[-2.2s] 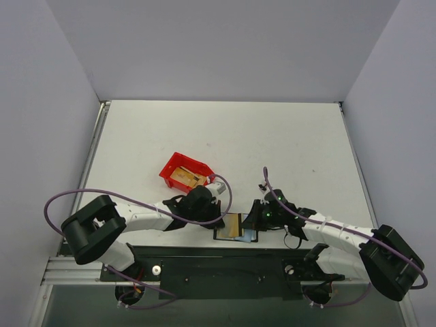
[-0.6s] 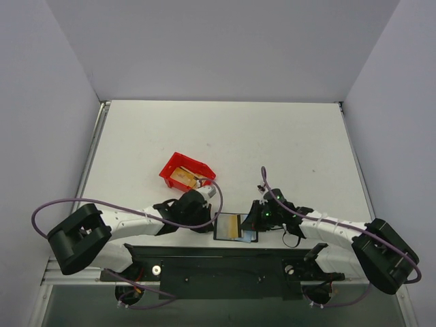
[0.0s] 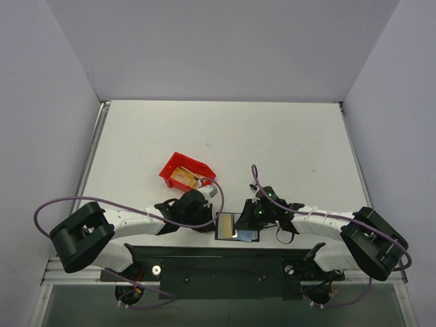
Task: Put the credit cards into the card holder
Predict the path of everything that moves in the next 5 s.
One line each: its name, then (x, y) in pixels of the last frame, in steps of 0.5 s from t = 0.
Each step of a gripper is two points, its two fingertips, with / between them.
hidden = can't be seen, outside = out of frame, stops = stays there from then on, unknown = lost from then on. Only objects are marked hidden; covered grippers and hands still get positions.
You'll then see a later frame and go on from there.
robot's right gripper: (234, 227)/(234, 227) (231, 229)/(231, 229) (230, 232)/(233, 232) (235, 231)/(238, 231) (234, 231)/(236, 231) (234, 233)/(237, 233) (232, 233)/(234, 233) (240, 222)/(242, 222) (248, 225)/(251, 225) (247, 228)/(251, 229) (245, 227)/(245, 227)

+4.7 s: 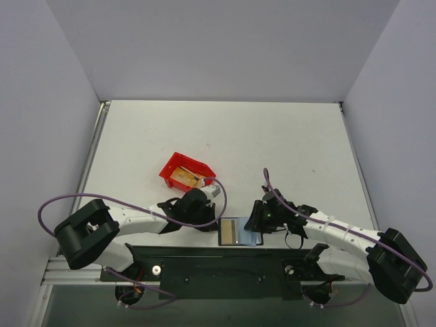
red plastic bin: (187, 176) (187, 176) (187, 176) (187, 176) (187, 176) (187, 176) (187, 176) (187, 176) (191, 175) (196, 179) (198, 185)
robot's left gripper: (218, 228)/(218, 228) (218, 227)/(218, 227) (218, 227)/(218, 227) (214, 219)/(214, 219) (208, 214)/(208, 214) (185, 192)/(191, 191) (174, 192)/(188, 185) (171, 193)/(184, 183) (177, 183)/(183, 179) (180, 180)/(183, 178) (181, 182)/(183, 181)
robot's right gripper: (245, 228)/(249, 229) (244, 226)/(244, 226) (242, 223)/(242, 223) (232, 223)/(232, 223) (221, 222)/(226, 223) (217, 182)/(223, 182) (221, 186)/(227, 187) (226, 189)/(233, 189) (229, 187)/(235, 188) (231, 187)/(237, 188) (228, 187)/(233, 187)

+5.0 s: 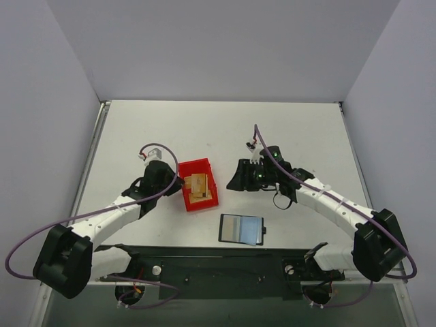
red plastic bin: (198, 185) (198, 190) (194, 194) (193, 197) stops
robot's left gripper: (181, 183)/(183, 181) (181, 189)/(183, 187) (177, 194)/(179, 192) (175, 197)/(177, 195) stops
robot's right gripper: (227, 187)/(233, 187) (218, 189)/(224, 188) (202, 190)/(208, 188) (191, 201)/(197, 199) (191, 201)/(198, 198) (191, 199)/(200, 196) (185, 196)/(200, 189) (187, 196)/(199, 192) (188, 197)/(198, 194) (189, 197)/(199, 193) (192, 195)/(195, 194)

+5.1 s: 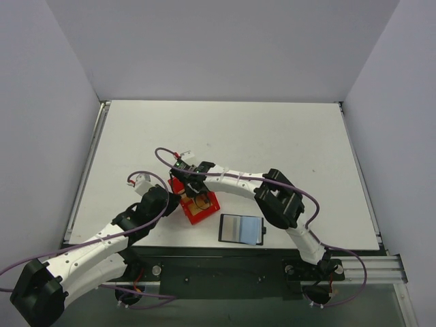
red plastic bin: (193, 198) (194, 198) (195, 200) (193, 201) (193, 202) (197, 196) (204, 186) (207, 186) (207, 194) stops
robot's left gripper: (177, 198)/(179, 197) (177, 199)/(179, 197) (178, 201)/(180, 200) (176, 205)/(177, 204) (176, 205)/(178, 204) (177, 205)/(179, 203) (175, 206)/(183, 199) (174, 208)/(184, 200) (174, 205)/(187, 194) (174, 199)/(185, 190) (174, 193)/(181, 187)
robot's right gripper: (194, 192)/(194, 192) (198, 191)/(198, 191) (205, 201)/(205, 201) (203, 190)/(210, 187) (203, 195)/(210, 192) (208, 197)/(209, 197) (214, 178)/(215, 177) (220, 175)/(221, 174) (216, 183)/(217, 182) (217, 185)/(218, 184) (215, 187)/(216, 186)

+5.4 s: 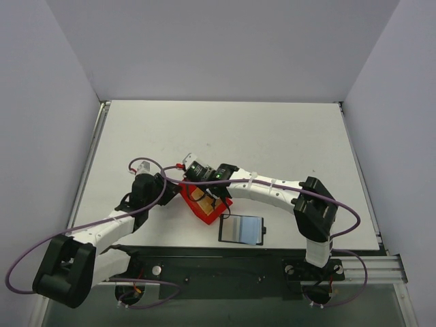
red plastic bin: (205, 197) (203, 199) (198, 202) (195, 204) stops
robot's left gripper: (178, 191)/(181, 187) (178, 188)/(181, 186) (174, 190)/(176, 188) (170, 191)/(172, 189) stops
robot's right gripper: (215, 187)/(216, 185) (214, 188)/(216, 187) (204, 183)/(211, 177) (194, 205)/(200, 200) (190, 214)/(197, 208) (191, 205)/(196, 202) (194, 202)/(197, 200) (196, 199)/(196, 199) (194, 200)/(194, 200) (194, 206)/(194, 206) (191, 207)/(191, 207)

